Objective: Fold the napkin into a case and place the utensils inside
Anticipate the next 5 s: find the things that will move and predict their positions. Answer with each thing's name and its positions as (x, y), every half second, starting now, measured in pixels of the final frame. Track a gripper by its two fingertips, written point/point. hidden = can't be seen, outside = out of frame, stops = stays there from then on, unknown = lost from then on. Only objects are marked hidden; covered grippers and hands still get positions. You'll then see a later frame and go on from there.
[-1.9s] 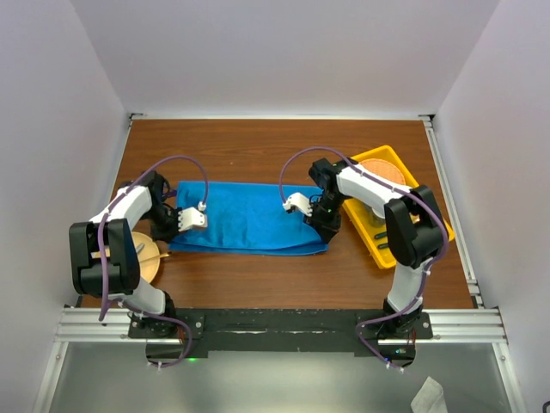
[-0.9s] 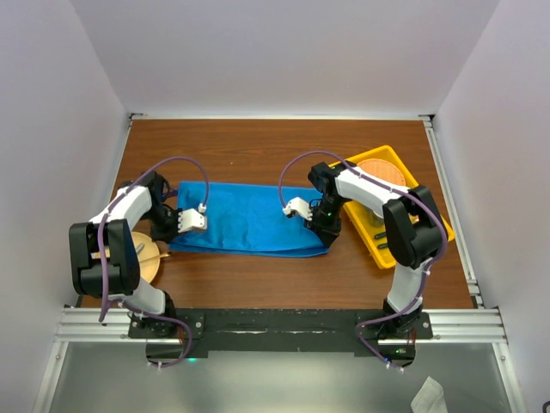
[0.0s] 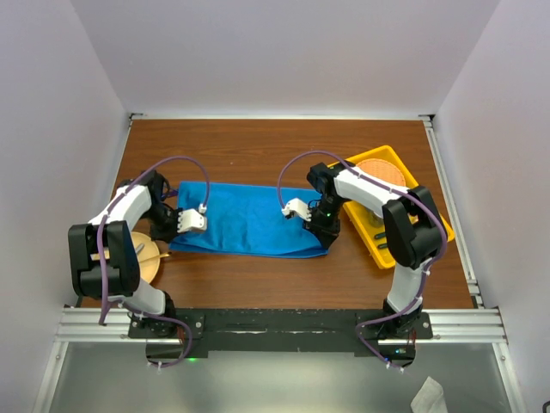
blue cloth napkin: (249, 220) (249, 220) (249, 220) (249, 220) (249, 220) (249, 220) (254, 218) (271, 219) (283, 221) stops
robot's left gripper: (171, 241)/(171, 242) (171, 217)/(173, 225) (170, 212)/(177, 213) (173, 216)/(180, 216) (176, 214)/(181, 215) (181, 213)/(181, 213) (197, 200)/(197, 200) (240, 199)/(240, 199) (288, 207)/(288, 207) (254, 189)/(264, 191) (237, 212)/(246, 221)
robot's right gripper: (325, 248)/(325, 248) (317, 240)/(318, 233) (314, 236)/(315, 232) (317, 241)/(319, 237) (318, 242)/(319, 238) (319, 243)/(320, 240) (319, 243)/(321, 240) (316, 237)/(318, 234) (326, 220)/(329, 217) (326, 223)/(329, 221) (323, 235)/(325, 232)

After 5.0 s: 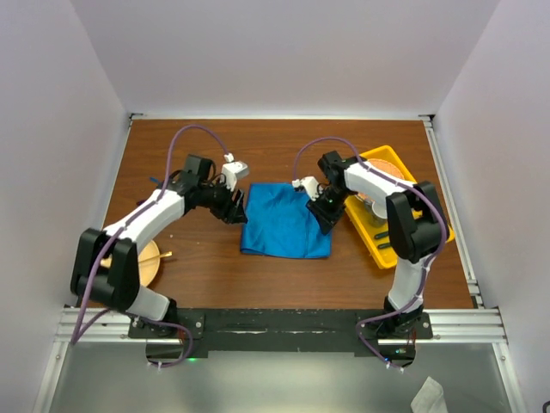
blue cloth napkin: (286, 221) (280, 229) (274, 235) (271, 237) (273, 239) (273, 238) (269, 232) (266, 226) stops
robot's left gripper: (238, 212)/(247, 220) (235, 228)/(239, 240) (201, 208)/(209, 214) (216, 237)/(218, 242) (236, 249)/(237, 253) (223, 244)/(224, 244) (222, 219)/(222, 220) (215, 205)/(218, 211) (240, 223)/(243, 237) (242, 237)/(244, 250) (241, 242)/(242, 250)
robot's right gripper: (323, 234)/(326, 231) (316, 246)/(318, 243) (276, 271)/(278, 266) (306, 227)/(311, 223) (323, 248)/(326, 245) (318, 256)/(318, 256) (303, 251)/(303, 251) (304, 244)/(311, 242) (302, 222)/(309, 219) stops

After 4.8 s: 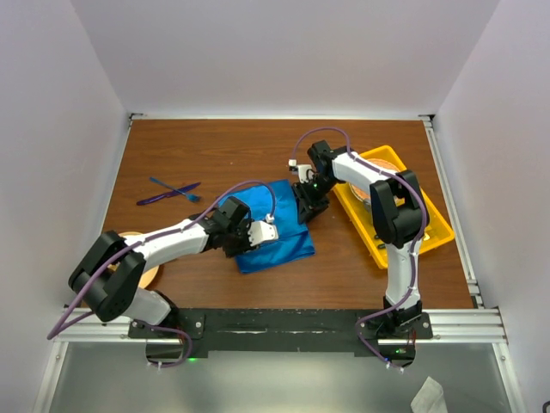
robot's left gripper: (240, 240)/(242, 251) (241, 244)/(242, 249) (244, 244)/(244, 244) (249, 245)/(249, 245) (249, 250)/(249, 250) (249, 246)/(249, 251) stops

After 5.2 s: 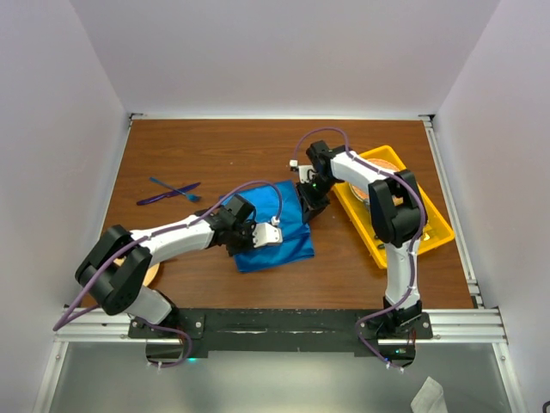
robot's left gripper: (245, 244)/(245, 250) (244, 244)/(245, 251) (243, 247)/(244, 250) (243, 248)/(243, 248) (242, 245)/(242, 249) (241, 246)/(241, 246) (242, 244)/(242, 244) (242, 244)/(242, 244) (243, 251)/(243, 251) (241, 259)/(241, 259) (243, 262)/(243, 262)
robot's right gripper: (303, 223)/(303, 223) (303, 225)/(303, 225) (303, 225)/(303, 225) (303, 223)/(303, 223) (303, 221)/(303, 221) (302, 220)/(302, 220) (302, 219)/(302, 219) (303, 218)/(303, 218) (306, 229)/(306, 229) (306, 235)/(306, 235) (307, 236)/(307, 236)

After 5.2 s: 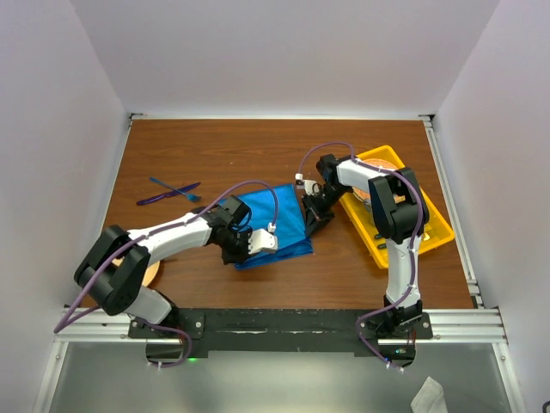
robot's left gripper: (242, 261)/(242, 263) (243, 260)/(243, 269) (239, 264)/(239, 265) (235, 263)/(234, 270) (240, 216)/(244, 246) (230, 131)/(255, 150) (247, 189)/(260, 185) (252, 198)/(263, 189) (248, 203)/(258, 193) stops
robot's right gripper: (307, 236)/(307, 236) (307, 236)/(307, 236) (306, 244)/(306, 244) (303, 249)/(307, 249) (296, 213)/(306, 208) (276, 143)/(296, 130) (262, 181)/(277, 186) (261, 185)/(274, 194) (266, 194)/(279, 201) (272, 197)/(284, 205) (264, 216)/(273, 225)

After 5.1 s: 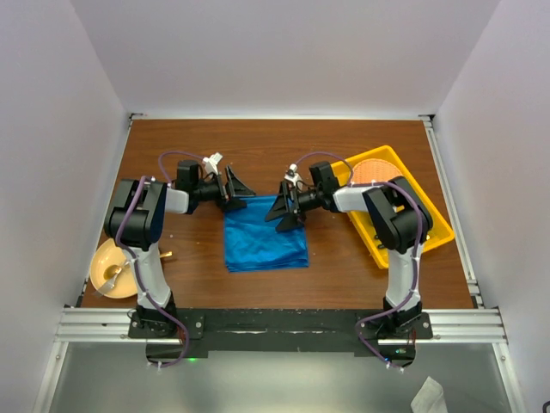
robot's left gripper: (245, 204)/(255, 195) (245, 205)/(254, 196) (244, 206)/(254, 197) (244, 207)/(253, 199) (243, 208)/(253, 201) (243, 209)/(253, 202) (243, 209)/(252, 203) (250, 196)/(260, 190) (270, 196)/(279, 186) (270, 197)/(280, 185) (246, 200)/(256, 189)
robot's right gripper: (265, 220)/(275, 229) (273, 225)/(282, 234) (265, 239)/(273, 247) (271, 255)/(281, 262) (271, 250)/(281, 255) (269, 264)/(279, 270) (274, 267)/(283, 273) (273, 194)/(284, 197) (268, 190)/(278, 197) stops

